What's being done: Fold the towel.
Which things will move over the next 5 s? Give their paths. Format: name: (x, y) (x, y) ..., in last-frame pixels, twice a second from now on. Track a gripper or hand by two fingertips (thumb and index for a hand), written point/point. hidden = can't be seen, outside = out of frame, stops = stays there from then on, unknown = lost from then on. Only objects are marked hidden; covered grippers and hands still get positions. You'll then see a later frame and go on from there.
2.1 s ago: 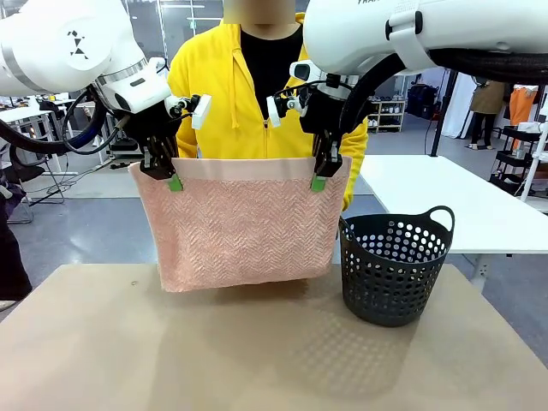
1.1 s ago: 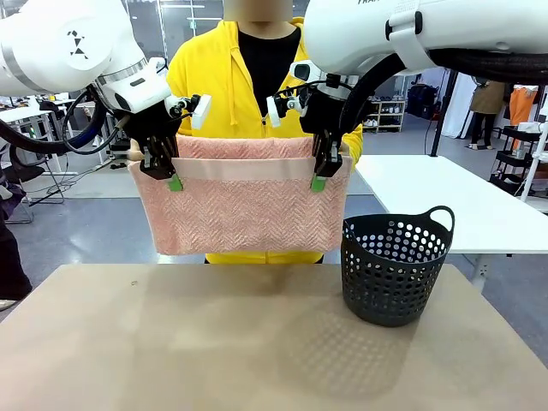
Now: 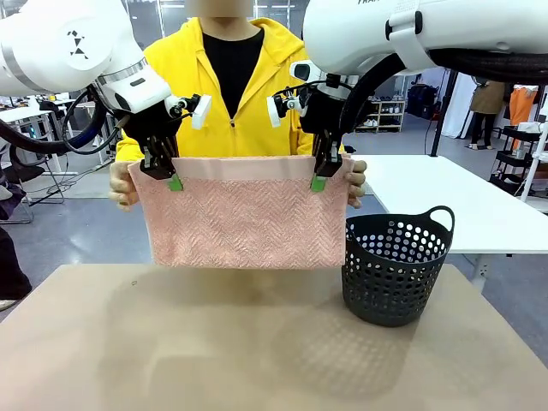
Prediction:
pink towel: (245, 212) (245, 211) (245, 210) (247, 207) (250, 203) (249, 199) (235, 203) (222, 237) (220, 298) (221, 293) (240, 291)
hand on the left: (138, 161)/(143, 172) (139, 160)/(150, 176) (140, 159)/(151, 176) (144, 155)/(155, 173) (143, 152)/(157, 171) (150, 152)/(158, 168) (104, 167)/(145, 182) (136, 220)/(129, 233) (160, 283)/(137, 293) (169, 283)/(142, 286) (211, 245)/(197, 253)
hand on the right: (346, 158)/(346, 176) (344, 158)/(337, 176) (344, 157)/(337, 176) (346, 155)/(340, 174) (350, 153)/(342, 170) (355, 158)/(342, 169) (337, 167)/(325, 175) (309, 215)/(306, 232) (285, 285)/(303, 301) (287, 280)/(302, 286) (288, 279)/(303, 286)
robot's left gripper: (180, 189)/(180, 188) (180, 189)/(180, 188) (178, 192)/(182, 184) (172, 193)/(183, 169) (153, 159)/(157, 133) (106, 124)/(89, 103) (103, 127)/(80, 106) stops
robot's right gripper: (316, 189)/(316, 190) (316, 189)/(316, 190) (315, 187)/(316, 192) (315, 176)/(320, 194) (326, 147)/(325, 163) (378, 108)/(358, 123) (382, 115)/(358, 131) stops

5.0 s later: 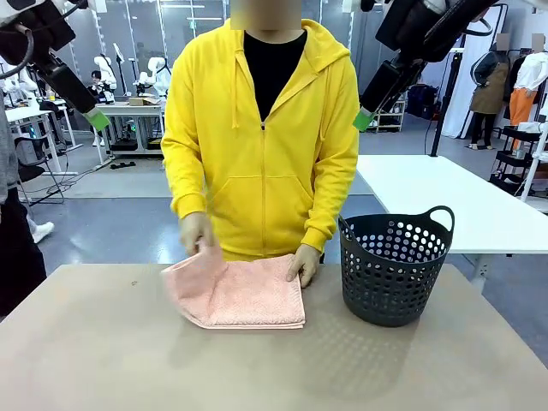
pink towel: (240, 291) (263, 291) (264, 294) (255, 312) (244, 340) stops
black perforated basket: (394, 268) (394, 268) (394, 268) (394, 268) (394, 268) (394, 268) (394, 268) (360, 228) (432, 152) (417, 163) (432, 164)
hand on the left: (211, 245)/(197, 253) (281, 271)/(272, 271) (273, 260)/(268, 272) (221, 242)/(221, 252) (192, 248)/(190, 256) outside outside (225, 266)/(218, 276) (360, 229)/(354, 235) (346, 231)/(332, 236) (354, 229)/(339, 234)
hand on the right: (288, 279)/(303, 286) (292, 271)/(301, 284) (291, 273)/(301, 285) (278, 290)/(296, 303) (286, 297)/(301, 307) (328, 255)/(330, 264) (370, 215)/(383, 216) (360, 198)/(369, 199) (397, 146)/(402, 154) (391, 144)/(395, 154) (410, 145)/(409, 155)
robot's left gripper: (102, 127)/(80, 105) (102, 127)/(80, 105) (102, 127)/(80, 105) (102, 127)/(80, 105) (102, 127)/(80, 105) (102, 127)/(80, 105) (102, 127)/(80, 105) (102, 127)/(80, 105) (106, 135)/(84, 115) (138, 201)/(111, 188) (174, 260)/(145, 259)

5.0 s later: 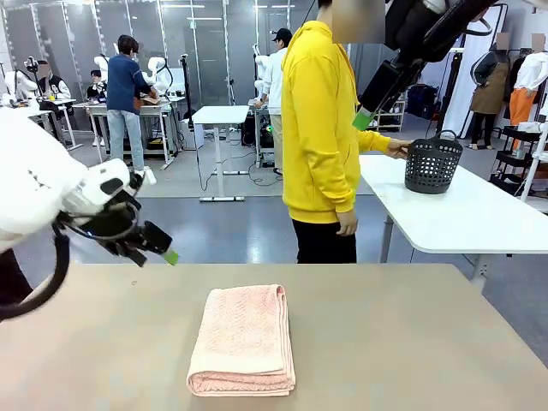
pink towel: (242, 341) (242, 341) (242, 341) (242, 341) (243, 341) (247, 341) (231, 334) (185, 326) (117, 339) (71, 345) (61, 347)
hand on the left: (354, 229)/(339, 234) (360, 233)/(346, 239) (364, 237)/(348, 243) (374, 251)/(359, 259) (374, 245)/(359, 251) (364, 229)/(350, 235) (360, 224)/(347, 230) (359, 224)/(346, 230) (365, 229)/(351, 235) stops
robot's left gripper: (174, 260)/(145, 259) (202, 288)/(173, 300) (217, 304)/(189, 320) (229, 312)/(203, 330) (230, 326)/(221, 332) (229, 331)/(226, 333) (224, 316)/(220, 319) (174, 303)/(170, 305) (100, 319)/(96, 321) (46, 325)/(42, 327) (18, 329)/(4, 334)

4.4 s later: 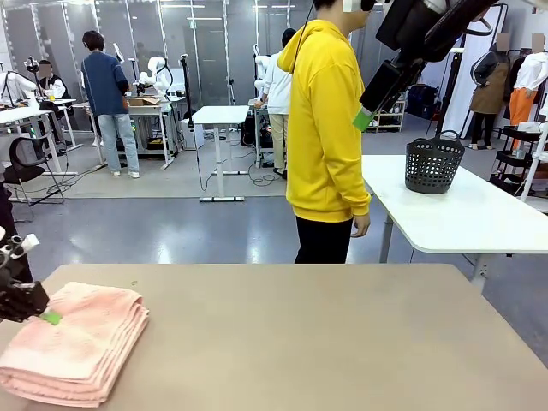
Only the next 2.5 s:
pink towel: (74, 344) (63, 347) (52, 349) (41, 351) stops
robot's left gripper: (56, 325)/(52, 327) (17, 329)/(9, 332) (17, 325)/outside outside stops

